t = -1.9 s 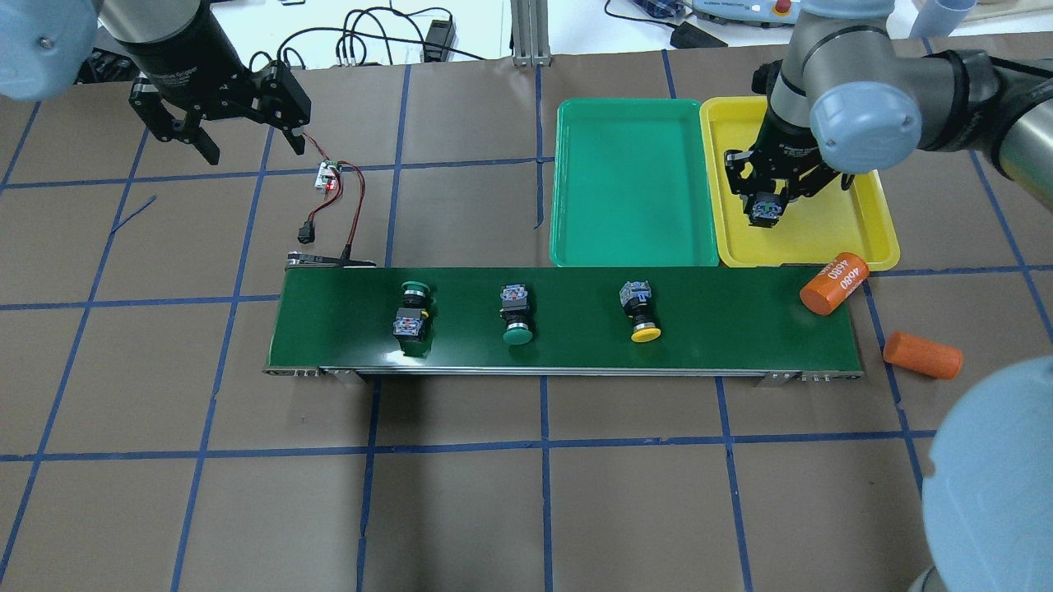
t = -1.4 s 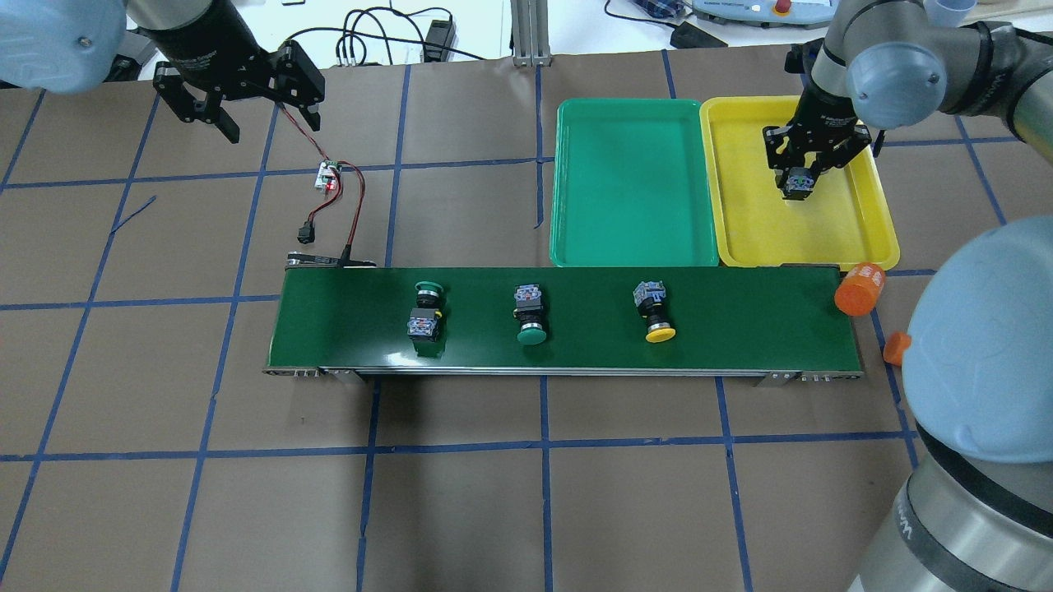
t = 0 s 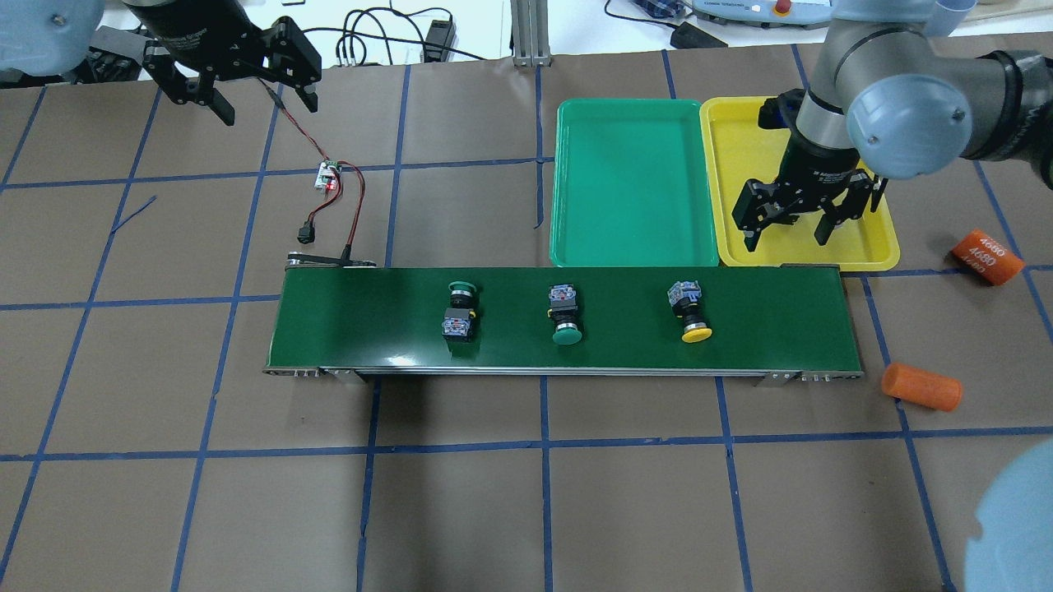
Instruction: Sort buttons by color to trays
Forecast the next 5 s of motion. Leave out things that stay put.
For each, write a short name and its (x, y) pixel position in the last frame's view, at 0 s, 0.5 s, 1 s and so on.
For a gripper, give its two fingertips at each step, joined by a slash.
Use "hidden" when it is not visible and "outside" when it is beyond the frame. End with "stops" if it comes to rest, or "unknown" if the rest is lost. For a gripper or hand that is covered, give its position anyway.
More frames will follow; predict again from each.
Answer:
yellow push button: (689, 311) (702, 311) (716, 311) (728, 310) (745, 272) (789, 203) (824, 197) (821, 211) hidden hidden hidden
green push button: (564, 314) (577, 314) (589, 314) (602, 314) (614, 314) (626, 314) (638, 314) (650, 314) (661, 314) (672, 314) (685, 314)
green push button: (461, 312) (473, 312) (485, 312) (497, 312) (508, 312) (519, 312) (531, 312) (543, 312) (554, 312) (566, 312) (577, 312)
orange cylinder with white print: (987, 257) hidden hidden hidden hidden (1005, 239) stops
robot's left gripper: (235, 118)/(311, 105) (226, 102)/(304, 89) (225, 106)/(303, 93) (224, 108)/(303, 96) (224, 150)/(305, 140) (221, 151)/(301, 141) (212, 133)/(293, 123) stops
robot's right gripper: (753, 244)/(818, 239) (728, 282)/(793, 277) (707, 293)/(769, 289) (702, 298)/(750, 293) (721, 273)/(743, 270) (772, 184)/(793, 180) (816, 180)/(839, 175) (805, 191)/(861, 180) (795, 243)/(855, 234) (752, 296)/(818, 288) (705, 301)/(771, 292)

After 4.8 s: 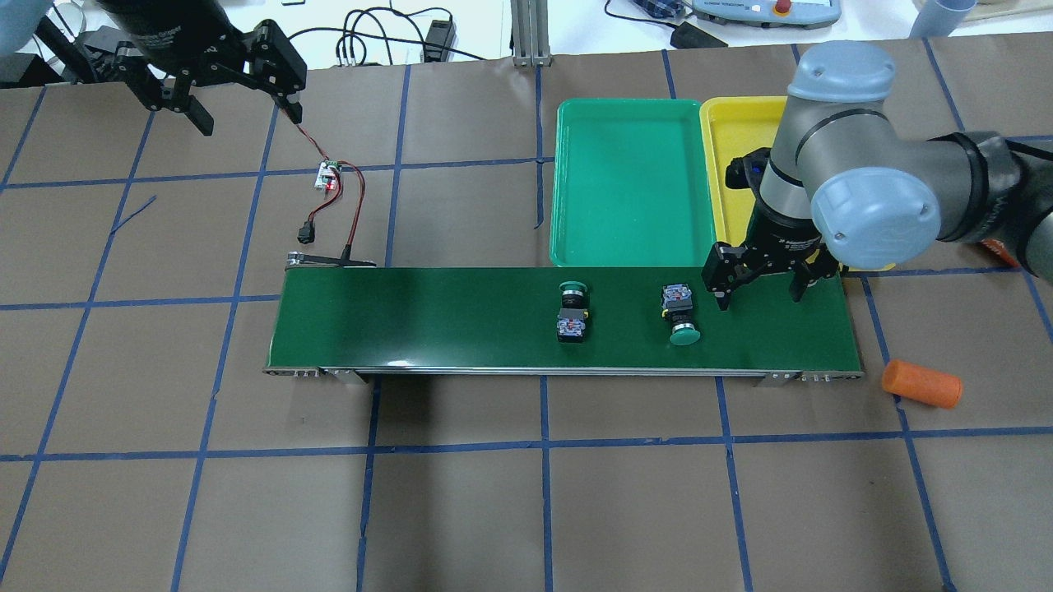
green push button: (680, 314) (693, 314) (706, 311) (703, 269) (701, 227) (698, 188) (679, 190) (663, 192) stops
green push button: (573, 312) (585, 312) (596, 312) (608, 312) (619, 312) (631, 312) (642, 312) (653, 312) (665, 312) (676, 312) (676, 293)
robot's right gripper: (723, 302)/(789, 295) (689, 301)/(753, 292) (681, 304)/(743, 295) (683, 304)/(736, 296) (696, 284)/(723, 279) (680, 174)/(706, 170) (660, 157)/(700, 150) (660, 187)/(719, 176) (662, 274)/(724, 266) (656, 317)/(714, 312) (666, 318)/(699, 314)

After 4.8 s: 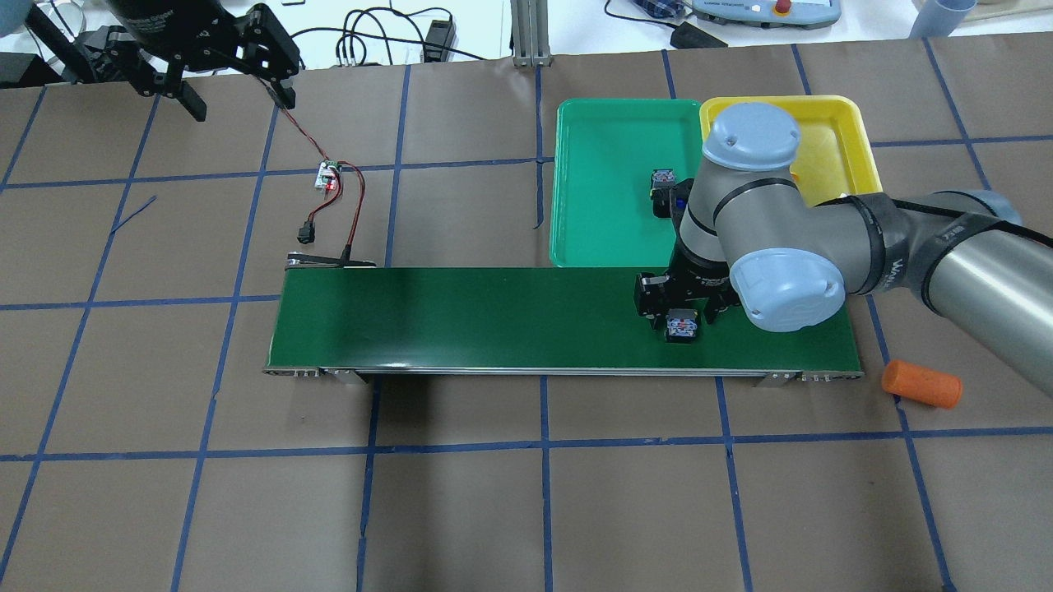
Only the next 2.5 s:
green push button: (681, 312) (667, 262) (654, 211) (639, 176) (623, 189) (612, 197)
robot's right gripper: (656, 320)/(707, 316) (667, 294)/(696, 290) (636, 189)/(663, 185) (616, 165)/(672, 157) (638, 142)/(710, 133) (662, 132)/(747, 120)

